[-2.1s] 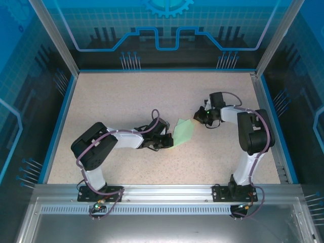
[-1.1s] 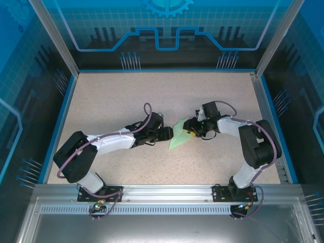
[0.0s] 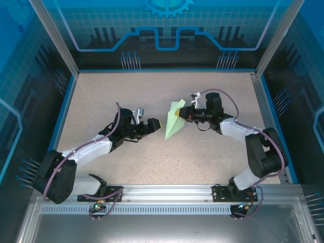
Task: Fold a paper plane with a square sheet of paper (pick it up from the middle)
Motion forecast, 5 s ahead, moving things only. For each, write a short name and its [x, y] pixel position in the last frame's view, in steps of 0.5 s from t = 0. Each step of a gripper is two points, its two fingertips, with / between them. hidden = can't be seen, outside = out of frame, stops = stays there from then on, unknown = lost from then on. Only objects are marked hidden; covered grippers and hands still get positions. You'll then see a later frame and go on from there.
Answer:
light green folded paper: [175, 118] [173, 118] [171, 117] [169, 117] [165, 118] [151, 116] [150, 122] [154, 128] [154, 128] [156, 129] [160, 132]
robot's left gripper: [150, 131]/[161, 125] [162, 126]/[167, 122] [166, 123]/[168, 121] [166, 122]/[166, 121] [162, 125]/[162, 125] [147, 122]/[148, 122] [145, 127]/[146, 128] [157, 131]/[169, 134] [132, 129]/[147, 124] [120, 137]/[134, 127] [124, 138]/[137, 128]
robot's right gripper: [176, 114]/[176, 114] [170, 109]/[170, 110] [169, 110]/[169, 111] [169, 111]/[169, 112] [180, 109]/[184, 112] [193, 119]/[204, 123] [197, 124]/[209, 130] [196, 126]/[207, 130] [162, 131]/[173, 131] [143, 134]/[154, 133] [150, 139]/[159, 136]

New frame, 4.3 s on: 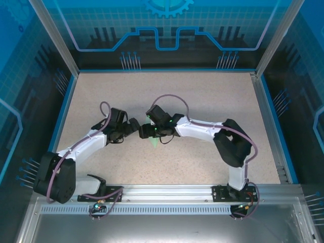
light green folded paper: [154, 128] [158, 131] [162, 134] [165, 135] stops
robot's left gripper: [121, 135]/[136, 126] [122, 138]/[135, 128] [127, 137]/[139, 127] [131, 137]/[143, 128] [137, 139]/[149, 130] [147, 142]/[157, 134] [156, 143]/[161, 139] [157, 141]/[162, 137] [159, 138]/[162, 136] [161, 139]/[161, 139] [162, 139]/[162, 138]
robot's right gripper: [142, 134]/[153, 132] [147, 136]/[158, 135] [163, 146]/[172, 142] [163, 140]/[172, 139] [163, 139]/[172, 139] [165, 137]/[173, 139] [166, 136]/[173, 138] [166, 136]/[173, 138] [166, 136]/[173, 138] [170, 135]/[179, 134] [173, 143]/[181, 137]

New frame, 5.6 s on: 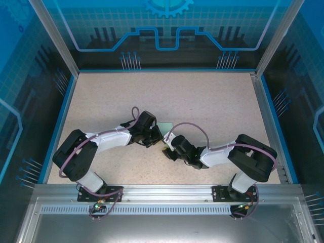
robot's left gripper: [161, 139]/[161, 139] [157, 138]/[161, 135] [157, 137]/[162, 134] [161, 137]/[162, 136] [162, 135]/[163, 134] [155, 131]/[159, 126] [154, 131]/[158, 127] [161, 131]/[164, 128] [162, 134]/[166, 131] [165, 133]/[167, 131] [166, 133]/[168, 131]
robot's right gripper: [165, 148]/[170, 143] [166, 144]/[168, 142] [165, 145]/[167, 143] [167, 145]/[170, 142] [166, 142]/[169, 139] [169, 141]/[170, 140] [172, 137]/[173, 137] [172, 139]/[173, 139] [174, 138]/[174, 138] stops

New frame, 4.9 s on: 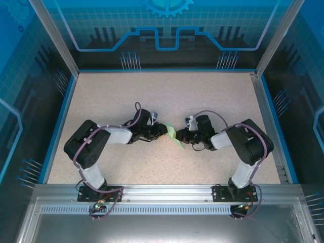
robot's left gripper: [165, 133]/[168, 132] [166, 133]/[169, 132] [170, 131]/[171, 130] [170, 131]/[172, 130] [170, 130]/[171, 129] [170, 129]/[172, 128] [170, 129]/[172, 128] [168, 129]/[170, 128] [166, 132]/[168, 131] stops

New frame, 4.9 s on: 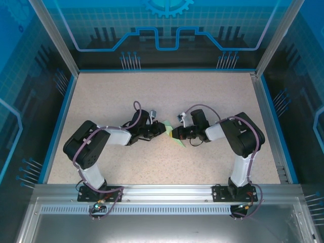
robot's right gripper: [170, 135]/[170, 135] [171, 135]/[171, 135] [171, 134]/[171, 134] [171, 134]/[171, 134] [171, 133]/[172, 134] [172, 132]/[175, 133] [176, 137]/[179, 136] [174, 138]/[178, 137] stops

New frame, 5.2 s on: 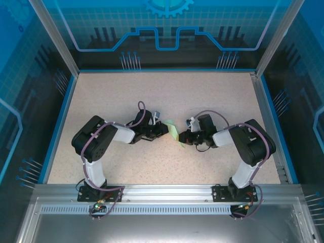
robot's right gripper: [177, 139]/[177, 139] [178, 139]/[178, 139] [178, 139]/[178, 139] [178, 139]/[178, 139] [178, 139]/[178, 139] [178, 138]/[179, 139] [180, 142]/[181, 142] [181, 135]/[182, 135] [176, 138]/[177, 138] stops

